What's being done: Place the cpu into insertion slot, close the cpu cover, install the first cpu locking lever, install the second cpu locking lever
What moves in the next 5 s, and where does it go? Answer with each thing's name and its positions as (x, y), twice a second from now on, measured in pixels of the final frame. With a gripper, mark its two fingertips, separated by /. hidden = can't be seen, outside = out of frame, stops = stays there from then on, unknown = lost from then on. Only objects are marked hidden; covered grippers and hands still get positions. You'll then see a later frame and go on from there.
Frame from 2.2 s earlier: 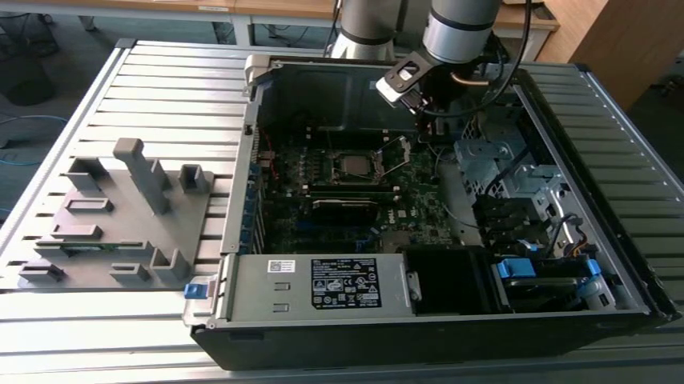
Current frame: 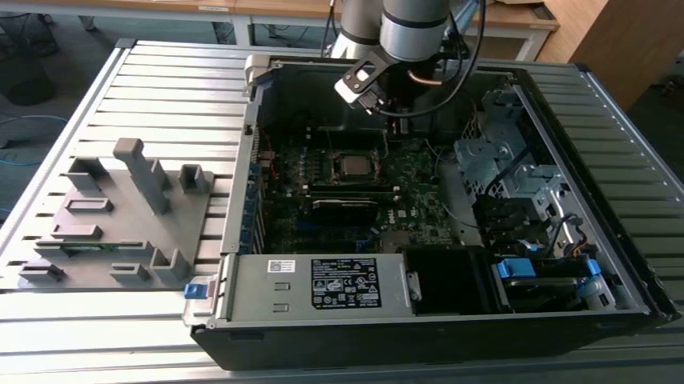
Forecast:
metal CPU socket cover: (381, 149) (374, 153) (368, 157) (362, 161) (356, 165) stops
gripper: (395, 148)/(395, 148) (388, 147)/(388, 147) (385, 147)/(385, 147) (385, 147)/(385, 147) (379, 148)/(379, 148) (378, 148)/(378, 148) (378, 148)/(378, 148) (378, 148)/(378, 148) (376, 148)/(376, 148) (368, 149)/(368, 149) (365, 152)/(365, 152)

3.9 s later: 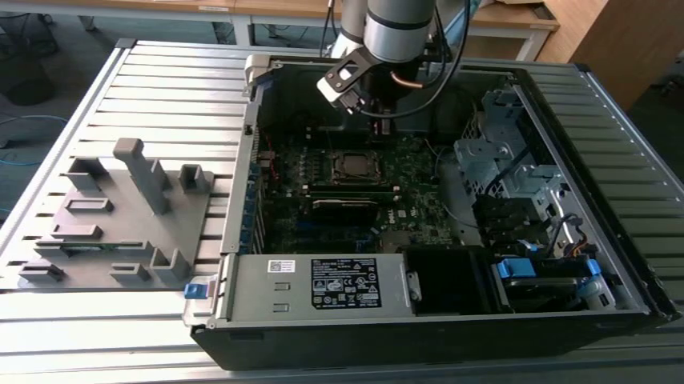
gripper: (377, 148)/(377, 148) (370, 149)/(370, 149) (365, 151)/(365, 151) stops

